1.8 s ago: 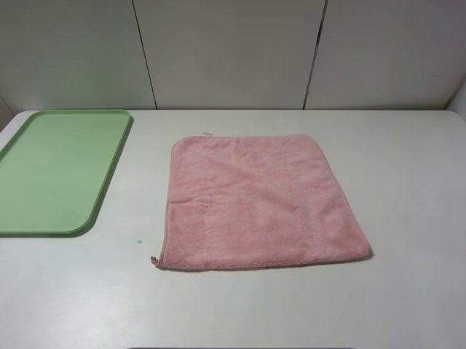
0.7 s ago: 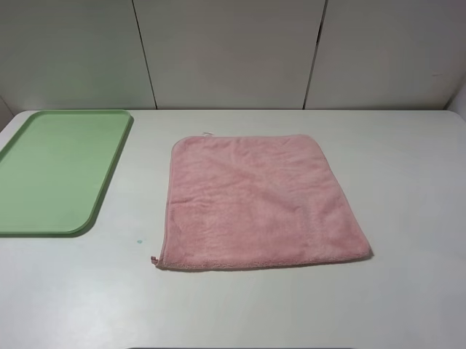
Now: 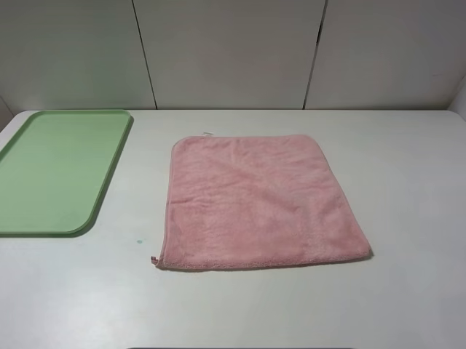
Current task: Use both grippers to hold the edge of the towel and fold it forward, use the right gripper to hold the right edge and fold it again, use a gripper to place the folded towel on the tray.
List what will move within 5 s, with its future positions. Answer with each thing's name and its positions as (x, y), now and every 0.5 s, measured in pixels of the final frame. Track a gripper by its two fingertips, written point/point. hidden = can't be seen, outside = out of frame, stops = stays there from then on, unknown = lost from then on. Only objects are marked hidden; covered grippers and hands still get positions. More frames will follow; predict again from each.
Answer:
left gripper: outside outside outside outside outside outside (71, 159)/(52, 256) (115, 175)/(95, 262) (162, 192)/(141, 268) (183, 203)/(162, 274) (190, 206)/(171, 275)
right gripper: outside outside outside outside outside outside (424, 147)/(413, 225) (411, 153)/(402, 226) (398, 159)/(391, 227) (393, 161)/(387, 226) (393, 161)/(387, 226)

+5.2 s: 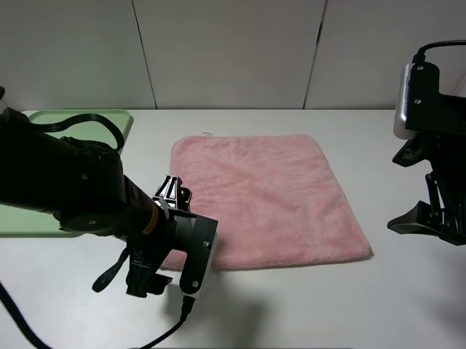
left gripper: (192, 205)/(173, 274) (203, 203)/(186, 270) (205, 203)/(189, 269) (205, 203)/(190, 269) (205, 203)/(190, 268) (205, 203)/(190, 268) (205, 203)/(190, 268) (205, 203)/(190, 268) (205, 203)/(191, 268) (199, 224)/(190, 260) (195, 238)/(192, 249)
right gripper: (393, 161)/(387, 225) (393, 161)/(387, 226) (380, 174)/(374, 234) (364, 190)/(358, 245) (350, 207)/(345, 257) (350, 224)/(345, 273) (349, 220)/(341, 269) (348, 220)/(339, 268) (347, 220)/(336, 268) (344, 232)/(335, 262) (341, 241)/(336, 252)

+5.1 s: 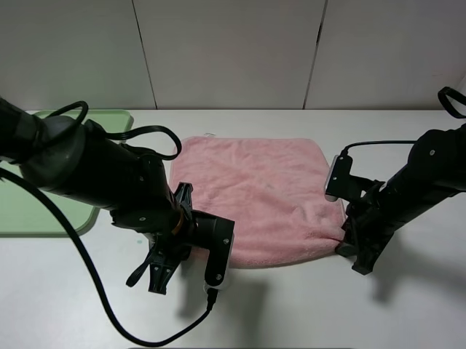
pink towel: (257, 201) (259, 199) (260, 197) (262, 191) (269, 198) (275, 207) (272, 209) (262, 214) (257, 211) stops
left gripper: (194, 240)/(193, 246) (194, 240)/(193, 246) (188, 232)/(187, 239) (175, 210)/(174, 218) (168, 207)/(167, 215) (169, 213)/(168, 221) (171, 200)/(170, 208) (173, 184)/(172, 190) (177, 173)/(177, 180) (181, 171)/(181, 177) (184, 169)/(183, 177)
right gripper: (340, 242)/(336, 249) (345, 239)/(342, 246) (350, 231)/(347, 238) (357, 217)/(355, 224) (377, 213)/(373, 221) (393, 213)/(389, 220) (385, 209)/(381, 215) (360, 203)/(357, 209) (348, 196)/(345, 202) (347, 192)/(344, 198) (347, 188)/(344, 195)

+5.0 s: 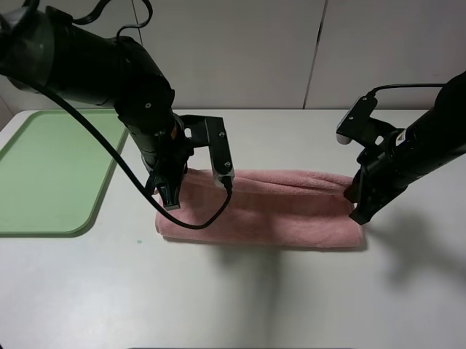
left gripper: (185, 169)/(184, 176) (167, 161)/(165, 184) (170, 160)/(169, 185) (171, 160)/(170, 185) (173, 160)/(177, 187) (175, 159)/(182, 189) stops
right gripper: (347, 189)/(344, 195) (352, 179)/(343, 191) (345, 172)/(331, 186) (345, 172)/(331, 186) (345, 172)/(331, 186) (339, 175)/(326, 189) (324, 181)/(311, 196) (304, 188)/(290, 201) (289, 194)/(275, 204) (279, 197)/(267, 204) (280, 167)/(272, 163)

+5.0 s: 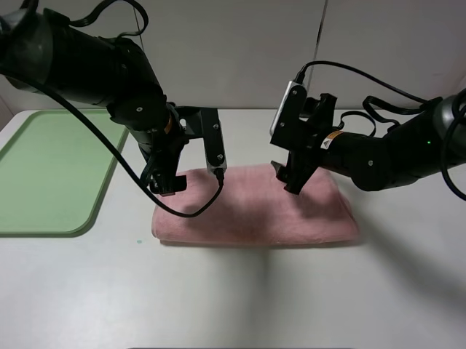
left gripper: (175, 159)/(185, 188) (179, 157)/(190, 185) (170, 153)/(185, 178) (146, 139)/(167, 160) (93, 111)/(120, 124) outside outside outside outside outside outside
right gripper: (280, 167)/(272, 163) (305, 144)/(299, 154) (298, 150)/(290, 161) (285, 153)/(277, 163) (288, 142)/(279, 152) (288, 142)/(279, 151) (286, 144)/(280, 154) (274, 153)/(284, 172) (273, 153)/(284, 171) (276, 147)/(286, 168) (278, 142)/(288, 165)

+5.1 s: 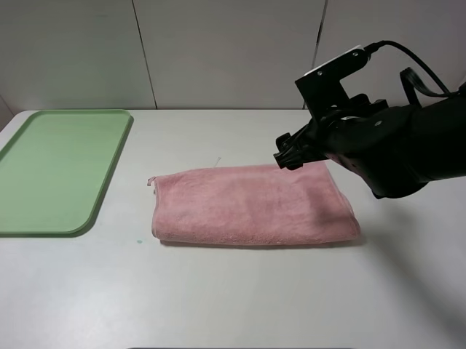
pink towel: (254, 205) (254, 205) (254, 205) (254, 205) (254, 205) (254, 205) (254, 205) (256, 206) (271, 208) (300, 208) (329, 207)
right gripper: (278, 140)/(289, 164) (288, 143)/(296, 169) (311, 138)/(311, 159) (317, 132)/(309, 147) (323, 157)/(316, 176) (329, 182)/(323, 205) (329, 189)/(322, 214) (329, 194)/(325, 218) (343, 204)/(345, 219) (374, 194)/(377, 210) (405, 185)/(408, 200)

